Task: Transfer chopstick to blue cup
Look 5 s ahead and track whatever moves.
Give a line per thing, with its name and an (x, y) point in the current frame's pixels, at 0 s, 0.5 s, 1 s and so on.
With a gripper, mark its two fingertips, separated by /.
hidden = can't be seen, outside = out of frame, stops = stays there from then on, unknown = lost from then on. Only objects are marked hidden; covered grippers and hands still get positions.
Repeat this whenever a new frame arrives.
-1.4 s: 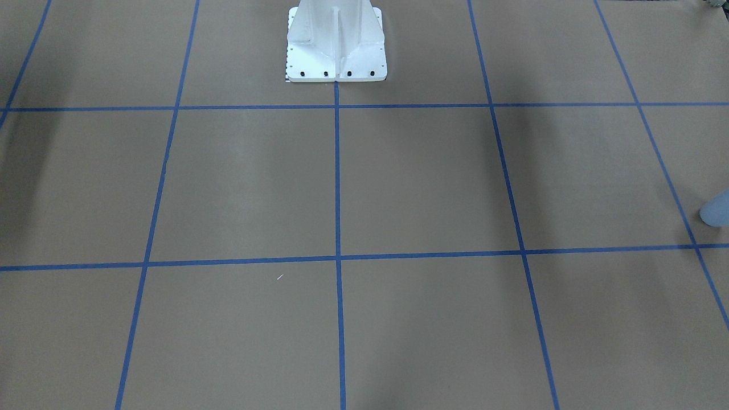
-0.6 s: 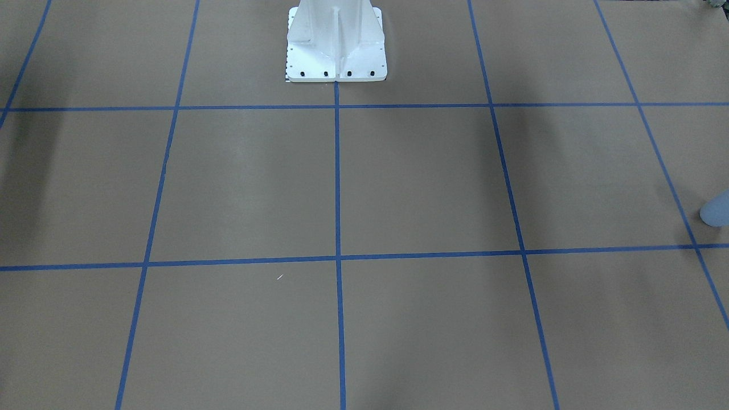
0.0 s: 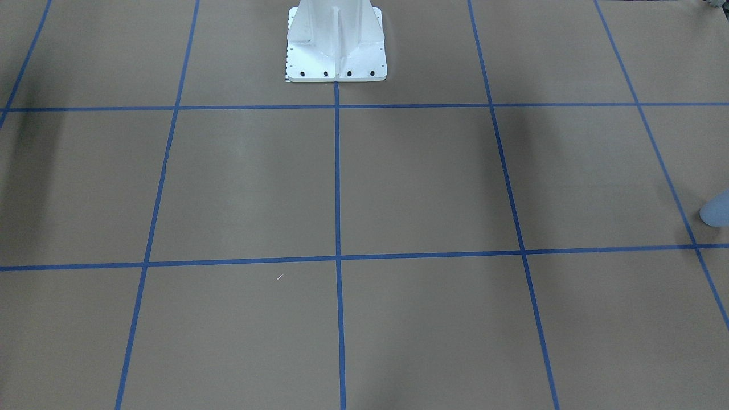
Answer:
blue cup: (722, 208) (722, 208) (722, 208) (722, 208) (722, 208) (722, 208) (722, 208) (722, 208) (704, 201) (684, 193) (615, 187)
robot's left gripper: outside outside outside outside outside outside/(721, 195) outside/(714, 205) (728, 206)/(725, 205) (720, 199)/(718, 198) (703, 187)/(701, 186) (581, 190)/(579, 189)

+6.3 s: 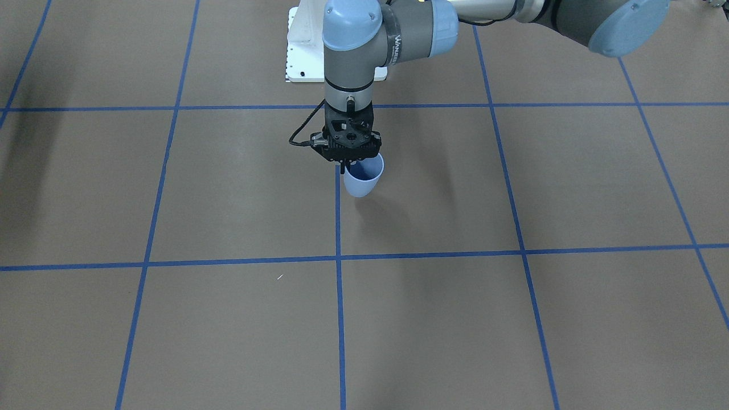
blue cup: (363, 175) (354, 174) (345, 173) (339, 171) stops
robot's left gripper: (345, 173)/(343, 173) (328, 173)/(326, 173) (327, 170)/(323, 170) (343, 161)/(304, 160) (362, 127)/(314, 122) (498, 166)/(444, 158) (669, 188)/(605, 177) outside outside outside outside

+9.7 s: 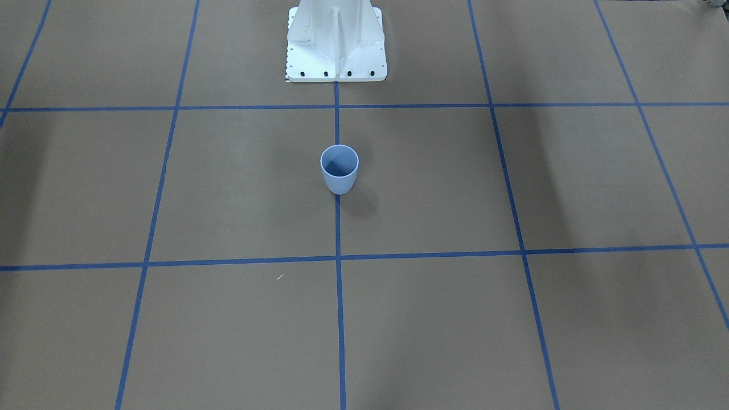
pink chopstick: hidden hidden hidden (77, 166) (167, 144) (231, 131) (264, 128) (294, 127) (305, 133) (316, 138) (320, 142)
robot's right gripper: outside outside outside (15, 121)/(11, 126) (117, 112)/(114, 116) (197, 98)/(195, 101) (231, 94)/(230, 97) (253, 97)/(251, 101) (266, 103)/(265, 106) (279, 109)/(278, 112) (286, 114)/(284, 117)

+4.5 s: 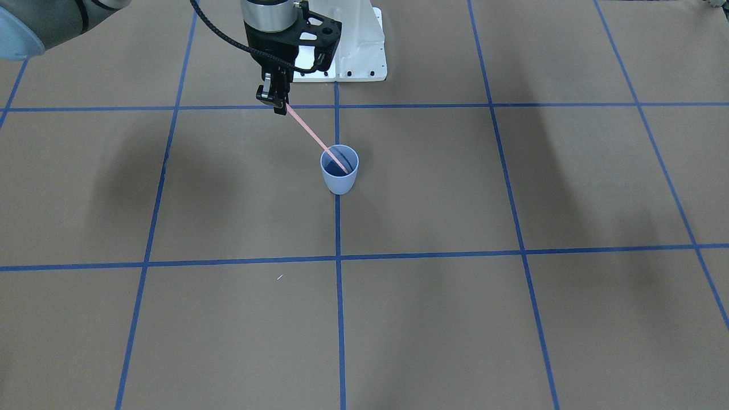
pink chopstick: (317, 139) (321, 142) (323, 147) (321, 153) stops
robot's right gripper: (281, 110)/(279, 113) (286, 114)/(284, 117) (293, 119)/(291, 123) (299, 109)/(292, 128) (301, 98)/(287, 128) (219, 138)/(185, 172) (44, 197)/outside outside outside outside outside

